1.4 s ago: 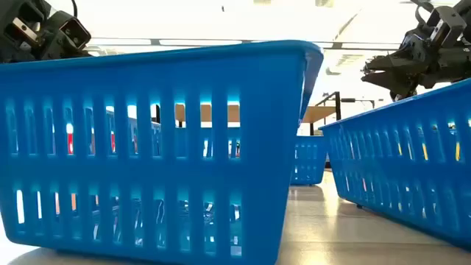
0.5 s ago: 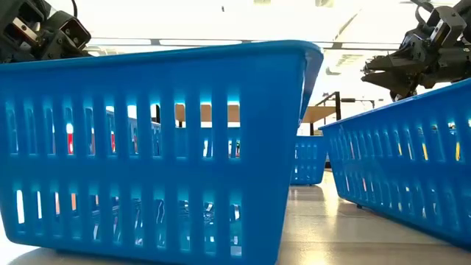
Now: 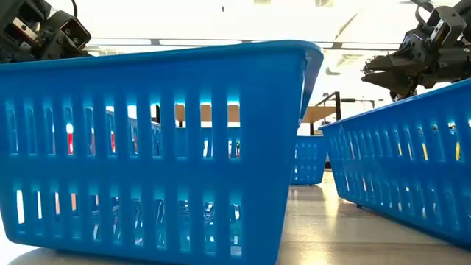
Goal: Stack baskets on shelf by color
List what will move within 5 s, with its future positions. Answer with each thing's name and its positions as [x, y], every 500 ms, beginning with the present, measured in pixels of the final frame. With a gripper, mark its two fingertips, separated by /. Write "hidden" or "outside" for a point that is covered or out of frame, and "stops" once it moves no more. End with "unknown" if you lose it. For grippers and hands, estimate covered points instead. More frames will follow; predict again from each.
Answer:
robot's left gripper: [116, 76]/[109, 69] [116, 76]/[109, 69] [116, 76]/[109, 69] [118, 77]/[112, 70] [125, 82]/[122, 76] stops
robot's right gripper: [366, 70]/[363, 79] [366, 70]/[363, 78] [366, 69]/[363, 79] [366, 70]/[363, 79] [366, 66]/[363, 77] [376, 3]/[371, 16] outside outside outside outside outside

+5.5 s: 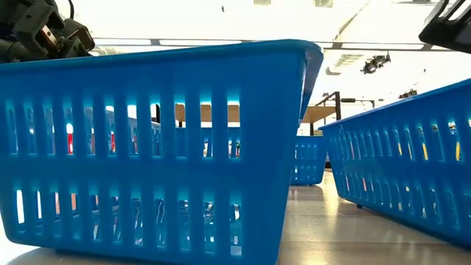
blue plastic basket: [408, 158] [408, 158] [416, 129] [400, 81] [341, 22] [302, 6] [302, 19] [305, 57] [308, 85] [309, 92] [309, 93]
robot's left gripper: [126, 83]/[123, 76] [126, 83]/[123, 77] [126, 83]/[123, 76] [126, 83]/[123, 76] [128, 86]/[127, 79] [129, 89]/[128, 77] [129, 88]/[128, 74] [134, 59]/[132, 43] [136, 24]/[133, 10] [138, 20]/[137, 9] [125, 65]/[120, 56]
robot's right gripper: outside outside outside outside outside outside [301, 11]/[301, 11] [302, 55]/[302, 55] [307, 86]/[307, 86] [309, 91]/[309, 91] [307, 90]/[306, 90]

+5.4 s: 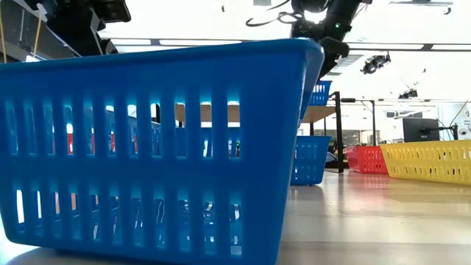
red plastic basket: [90, 149] [90, 149] [100, 143] [109, 139] [112, 134] [137, 104] [162, 74] [177, 56] hidden hidden [190, 93]
robot's left gripper: [112, 80]/[105, 72] [96, 100]/[87, 92] [86, 135]/[75, 132] [86, 150]/[76, 148] [87, 151]/[82, 151] [87, 133]/[87, 133] [135, 75]/[135, 75] [169, 43]/[169, 43] [175, 68]/[175, 68] [180, 84]/[180, 84] [180, 90]/[179, 90]
robot's right gripper: [306, 89]/[305, 89] [299, 83]/[298, 82] [291, 67]/[291, 67] [295, 52]/[295, 53] [295, 52]/[295, 52] [295, 52]/[295, 52] [295, 52]/[295, 52] [295, 52]/[295, 53] [298, 53]/[298, 55] [316, 52]/[316, 57] [336, 39]/[336, 47]

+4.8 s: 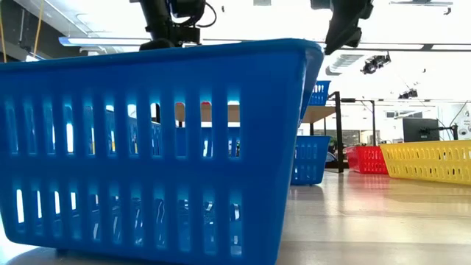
yellow plastic basket: hidden hidden hidden hidden hidden hidden hidden hidden [419, 46] [300, 21] [253, 28]
robot's left gripper: [180, 89]/[180, 90] [181, 89]/[180, 89] [188, 65]/[186, 66] [173, 23]/[170, 17] outside outside outside outside [138, 1]/outside [136, 24]/[130, 20] [141, 39]/[140, 36]
robot's right gripper: [328, 45]/[328, 52] [359, 33]/[358, 42] [423, 14]/[419, 27] outside outside outside outside outside outside outside [264, 24]/[264, 24]

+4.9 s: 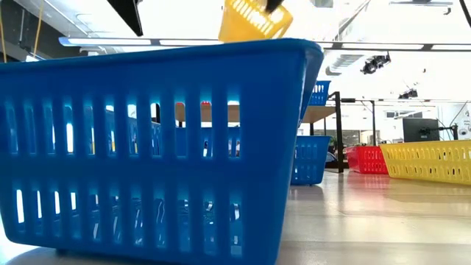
yellow plastic basket: [254, 24] [252, 47] hidden hidden hidden [247, 91] stops
robot's left gripper: [141, 36]/[139, 34] [142, 45]/[143, 44] [141, 48]/[144, 47] [141, 48]/[144, 47] [141, 48]/[144, 46] [140, 48]/[143, 47] [140, 48]/[142, 47] [140, 49]/[142, 47] [139, 48]/[141, 45] [119, 36]/[118, 27] outside
robot's right gripper: [270, 15]/[270, 15] [258, 53]/[258, 53] [259, 80]/[259, 80] [261, 87]/[261, 87] [260, 89]/[260, 89] [258, 89]/[258, 89] [249, 88]/[250, 88] [254, 87]/[255, 87] [257, 84]/[257, 84] [258, 66]/[258, 66] [263, 49]/[264, 49]

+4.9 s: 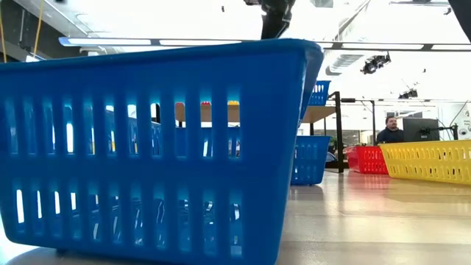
red plastic basket: hidden hidden hidden hidden hidden hidden hidden [46, 38] [97, 36] [148, 33] [180, 41]
robot's left gripper: [60, 2]/outside outside outside outside outside outside outside outside [83, 41]/[83, 41] [136, 27]/[136, 27] [167, 42]/[167, 42]
robot's right gripper: [262, 52]/[263, 52] [260, 36]/[262, 38] [257, 26]/[260, 29] [255, 25]/[258, 28] [255, 25]/[258, 28] [256, 25]/[258, 28] [256, 15]/[258, 19] outside/[259, 3] [257, 7]/[259, 10] [259, 28]/[261, 30] [262, 38]/[264, 40]

